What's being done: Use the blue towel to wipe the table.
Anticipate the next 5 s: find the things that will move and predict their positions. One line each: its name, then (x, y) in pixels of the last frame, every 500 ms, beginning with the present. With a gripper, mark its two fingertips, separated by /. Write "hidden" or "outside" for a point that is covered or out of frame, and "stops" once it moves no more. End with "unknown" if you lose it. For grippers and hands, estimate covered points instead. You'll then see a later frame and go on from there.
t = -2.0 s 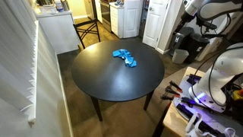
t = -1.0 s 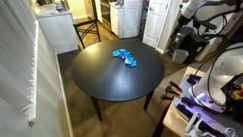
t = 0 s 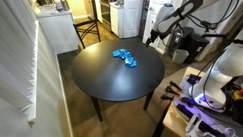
gripper: (152, 43)/(147, 47) (146, 46)/(139, 48) (144, 47)/(138, 49) (143, 46)/(137, 49) (137, 46)/(132, 50) (133, 46)/(130, 50) (132, 46)/(129, 50) (131, 47)/(128, 51) (127, 51)/(125, 55) (128, 54)/(126, 56) (127, 55)/(126, 56)

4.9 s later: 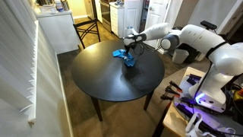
blue towel: (125, 57) (121, 60) (117, 66) (119, 65) (124, 60) (130, 55) (134, 54) (134, 54) (131, 55) (129, 57) (123, 61)
gripper: (127, 55)/(126, 56) (123, 58)/(123, 58) (118, 64)/(118, 65) (117, 67)/(117, 67) (121, 60)/(121, 60) (134, 54)/(133, 54) (136, 53)/(136, 54) (136, 53)/(135, 53) (133, 54)/(133, 55) (131, 56)/(131, 56) (124, 60)/(124, 61)

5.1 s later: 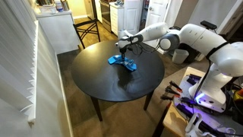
blue towel: (122, 62) (118, 68) (115, 77) (115, 79) (117, 69) (122, 62) (127, 56) (129, 55) (129, 57) (130, 59) (131, 60)
gripper: (124, 61)/(124, 61) (118, 66)/(118, 67) (116, 75)/(116, 75) (116, 77)/(116, 78) (119, 67)/(119, 67) (127, 57)/(127, 57) (133, 53)/(132, 53) (131, 54)/(131, 54) (130, 56)/(128, 58) (131, 58)/(129, 61) (133, 56)/(130, 60)

